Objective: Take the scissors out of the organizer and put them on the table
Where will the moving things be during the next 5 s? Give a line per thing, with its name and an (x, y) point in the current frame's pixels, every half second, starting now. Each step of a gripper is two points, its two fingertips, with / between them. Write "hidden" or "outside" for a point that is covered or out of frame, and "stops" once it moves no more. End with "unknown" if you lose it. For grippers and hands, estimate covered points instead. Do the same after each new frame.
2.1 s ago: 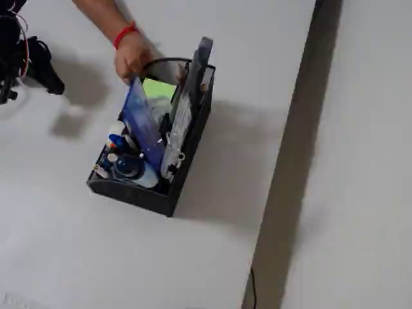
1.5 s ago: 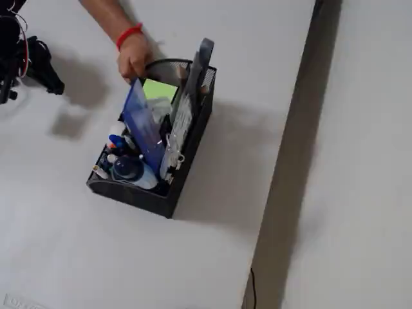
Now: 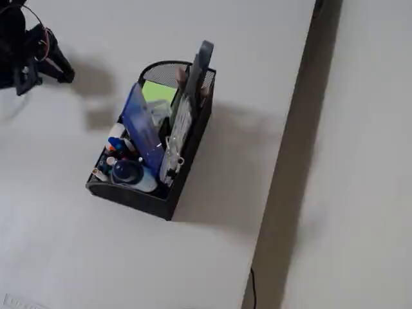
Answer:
gray-handled scissors: (196, 84) (196, 84) (196, 84) (196, 84) (196, 84) (196, 84) (196, 84) (196, 84) (197, 83) (189, 81) (146, 71)
black robot gripper: (73, 76)/(70, 82) (138, 40)/(114, 65) (181, 24)/(147, 61) (193, 38)/(164, 74) (205, 52)/(181, 88) (212, 46)/(186, 78) (210, 39)/(185, 73) (207, 32)/(184, 70) (214, 50)/(191, 78) (222, 68)/(199, 88) outside

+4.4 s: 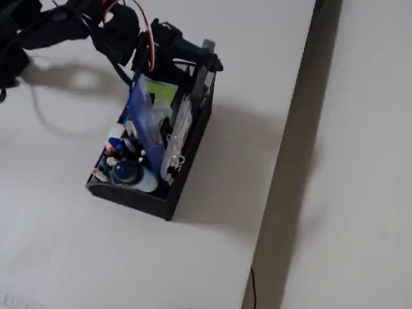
gray-handled scissors: (198, 82) (155, 73) (112, 64) (74, 55) (59, 46) (45, 37) (46, 51) (59, 81) (72, 110) (77, 122) (77, 122)
black robot gripper: (222, 68)/(199, 88) outside outside outside outside outside outside outside (80, 58)/(66, 75) (74, 65)/(64, 79) (65, 78)/(59, 86)

